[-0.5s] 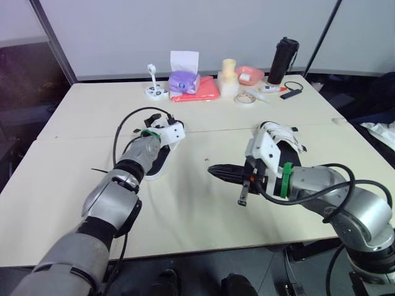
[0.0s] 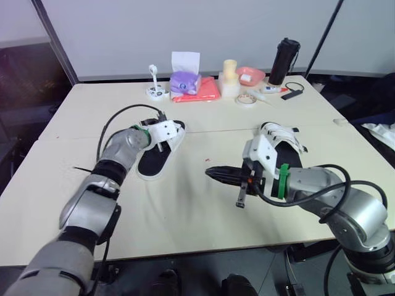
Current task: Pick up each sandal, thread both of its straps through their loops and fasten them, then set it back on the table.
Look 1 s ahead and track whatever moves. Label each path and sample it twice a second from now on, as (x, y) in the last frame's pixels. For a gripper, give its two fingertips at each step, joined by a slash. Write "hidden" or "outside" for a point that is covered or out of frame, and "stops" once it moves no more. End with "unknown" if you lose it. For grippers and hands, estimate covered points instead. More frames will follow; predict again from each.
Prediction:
white sandal with black insole: (160, 150) (159, 155) (162, 158)
left gripper: (158, 121)/(173, 134) (154, 137)/(166, 156) (157, 150)/(167, 170)
right gripper: (206, 170)/(206, 173) (206, 170)/(206, 172) (215, 166)/(215, 168)

